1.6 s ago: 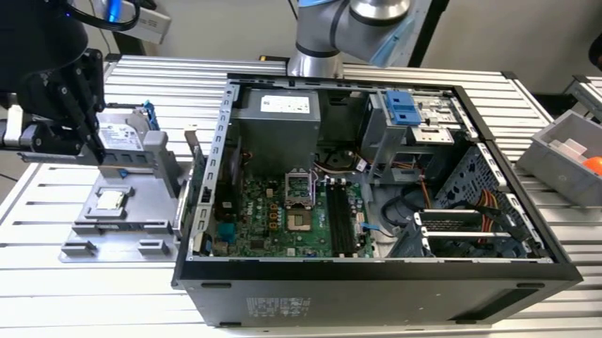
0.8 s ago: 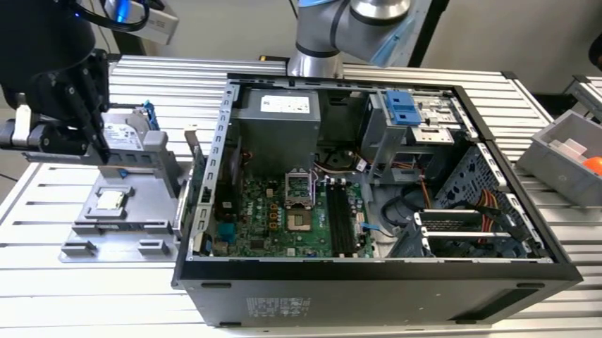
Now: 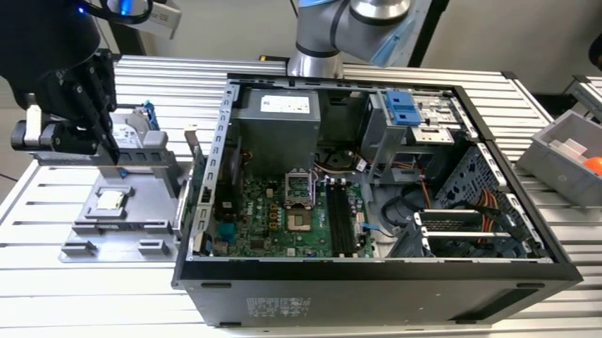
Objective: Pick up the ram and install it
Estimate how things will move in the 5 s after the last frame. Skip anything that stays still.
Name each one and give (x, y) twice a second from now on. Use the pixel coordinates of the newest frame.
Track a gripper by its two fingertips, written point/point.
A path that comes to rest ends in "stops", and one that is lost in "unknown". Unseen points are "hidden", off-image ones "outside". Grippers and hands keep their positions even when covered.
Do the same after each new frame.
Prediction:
RAM stick: (102, 158) (106, 158) (110, 159) (118, 158) (128, 158) (135, 158) (143, 158) (150, 158) (155, 158) (159, 158) (163, 158)
gripper: (110, 158)/(110, 158) (110, 158)/(110, 158) (117, 158)/(117, 158) (127, 158)/(127, 158) (136, 158)/(136, 158) (145, 158)/(145, 158) (153, 158)/(153, 158) (159, 158)/(159, 158) (164, 158)/(164, 158) (169, 158)/(169, 158) (174, 158)/(174, 158)

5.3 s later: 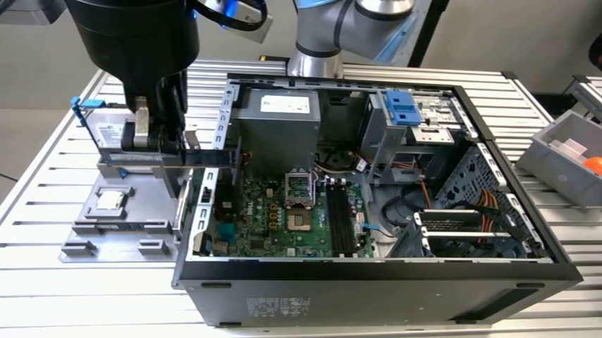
RAM stick: (167, 158) (170, 159) (171, 159) (172, 160) (173, 160) (177, 160) (181, 160) (185, 160) (190, 160) (197, 160) (209, 160)
gripper: (177, 158)/(177, 158) (181, 159)/(181, 159) (182, 159)/(182, 159) (182, 159)/(182, 159) (182, 159)/(182, 159) (182, 159)/(182, 159) (188, 159)/(188, 159) (195, 159)/(195, 159) (200, 159)/(200, 159) (204, 160)/(204, 160) (217, 160)/(217, 160)

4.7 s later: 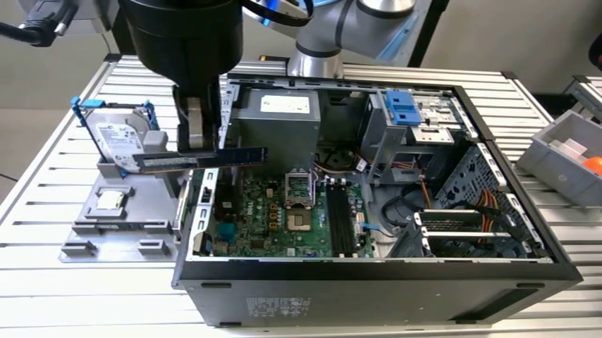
RAM stick: (200, 160) (215, 160) (229, 160) (244, 160) (265, 160) (280, 160) (292, 160) (304, 160) (317, 159) (332, 159) (347, 159)
gripper: (208, 160)/(208, 160) (222, 160)/(222, 160) (235, 160)/(235, 160) (249, 160)/(249, 160) (269, 160)/(269, 160) (289, 161)/(289, 161) (308, 161)/(308, 161) (317, 161)/(317, 161) (317, 160)/(317, 160) (321, 160)/(321, 160) (341, 160)/(341, 160)

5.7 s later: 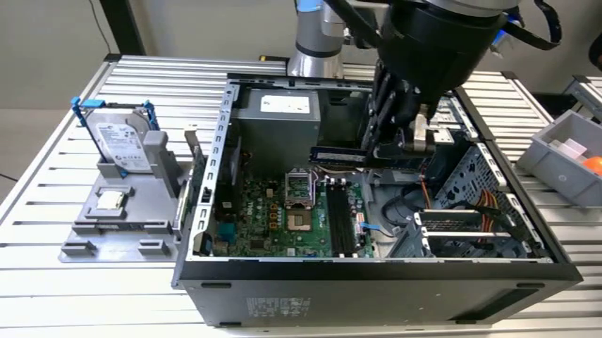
RAM stick: (368, 159) (373, 153) (379, 147) (385, 141) (385, 135) (384, 130) stops
gripper: (369, 161)/(369, 161) (388, 161)/(388, 161) (394, 160)/(394, 160) (389, 146)/(389, 146) (386, 134)/(386, 134) stops

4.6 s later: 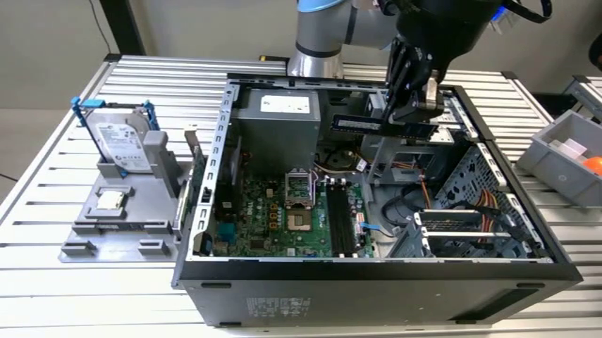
RAM stick: (385, 128) (384, 128) (384, 129) (382, 133) (380, 138) (377, 143) (374, 148) stops
gripper: (386, 130)/(386, 130) (386, 130)/(386, 130) (386, 130)/(386, 130) (384, 135)/(384, 135) (382, 140)/(382, 140) (379, 145)/(379, 145) (376, 149)/(376, 149) stops

